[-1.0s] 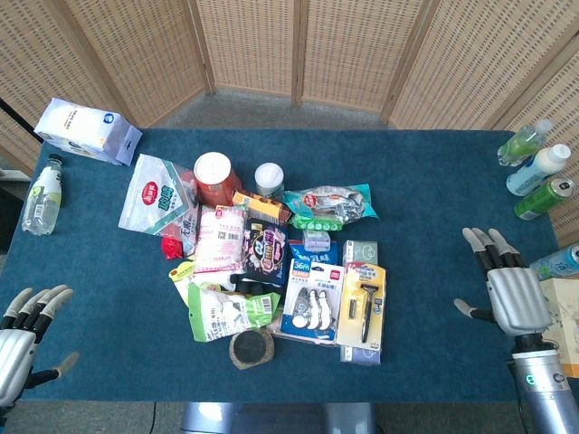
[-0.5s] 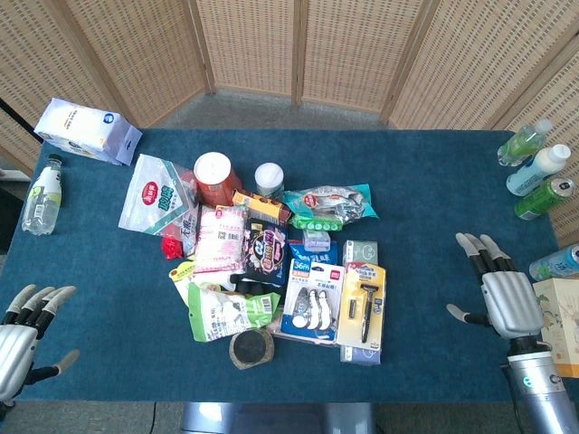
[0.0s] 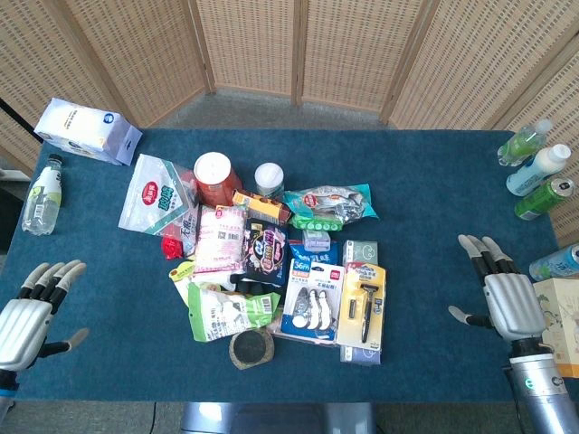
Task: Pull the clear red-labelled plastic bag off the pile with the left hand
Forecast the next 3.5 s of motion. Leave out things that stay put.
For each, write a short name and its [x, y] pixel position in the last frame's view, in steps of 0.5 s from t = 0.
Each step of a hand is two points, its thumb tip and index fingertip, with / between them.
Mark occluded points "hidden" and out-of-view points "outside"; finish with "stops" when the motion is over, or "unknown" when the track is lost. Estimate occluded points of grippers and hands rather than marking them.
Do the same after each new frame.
clear red-labelled plastic bag: [163, 201] [163, 201] [163, 201] [163, 201] [158, 209] [141, 211] [116, 210] [105, 207]
red snack packet: [179, 216] [179, 216] [179, 216] [179, 216] [173, 214] [161, 214] [150, 214] [150, 214]
left robot hand: [88, 330]/[86, 264] [112, 283]/[113, 222] [139, 253]/[146, 195] [162, 234]/[175, 181] [162, 231]/[170, 199] [127, 239]/[138, 196] [86, 245]/[91, 193] [63, 246]/[61, 192]
right robot hand: [449, 307]/[460, 236] [458, 310]/[470, 238] [468, 308]/[485, 235] [483, 307]/[507, 232] [485, 308]/[510, 233] [477, 308]/[501, 233] [470, 309]/[492, 236] [468, 311]/[489, 239]

